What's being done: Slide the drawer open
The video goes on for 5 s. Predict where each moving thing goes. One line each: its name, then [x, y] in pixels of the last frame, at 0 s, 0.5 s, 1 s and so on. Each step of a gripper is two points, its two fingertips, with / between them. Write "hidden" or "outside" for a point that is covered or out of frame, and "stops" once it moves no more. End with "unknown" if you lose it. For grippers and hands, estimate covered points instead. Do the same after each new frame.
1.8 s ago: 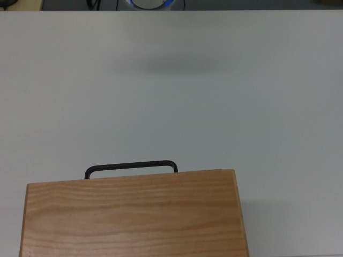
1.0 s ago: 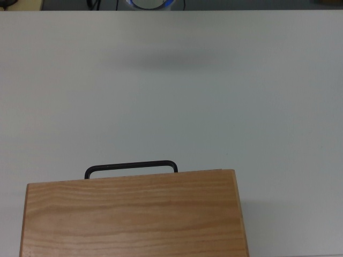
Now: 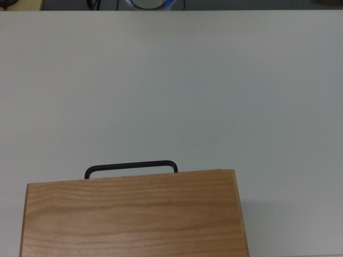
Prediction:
wooden drawer with black handle: [135, 245] [135, 245] [135, 245] [135, 245] [135, 245] [135, 245] [135, 244] [135, 243] [135, 230] [134, 212] [134, 209]
gripper: outside outside outside [128, 62]/[116, 71] [125, 123]/[114, 137] [132, 149]/[128, 167] [132, 164]/[132, 175] [139, 169]/[140, 172] [139, 161]/[139, 165] [138, 128]/[139, 132] [139, 105]/[140, 109]

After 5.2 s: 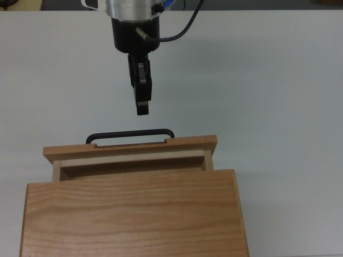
wooden drawer with black handle: [134, 209] [134, 209] [134, 209] [134, 204] [133, 193] [132, 160] [132, 136] [132, 129] [131, 119] stops
gripper: [138, 106]/[140, 112] [132, 114]/[136, 134] [129, 119]/[133, 138] [129, 127]/[130, 132] [129, 121]/[130, 125] [130, 92]/[131, 97] [131, 70]/[132, 75] [131, 58]/[131, 63] [129, 50]/[129, 56] [106, 35]/[107, 49] [96, 9]/[115, 36]

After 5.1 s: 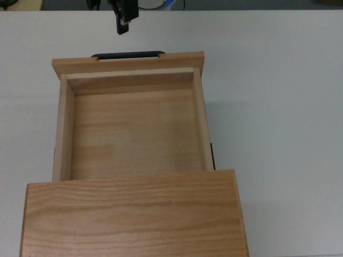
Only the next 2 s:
gripper: [93, 6]/[118, 32] [90, 4]/[132, 19] [89, 9]/[135, 13] [90, 7]/[135, 10] [91, 13]/[136, 15]

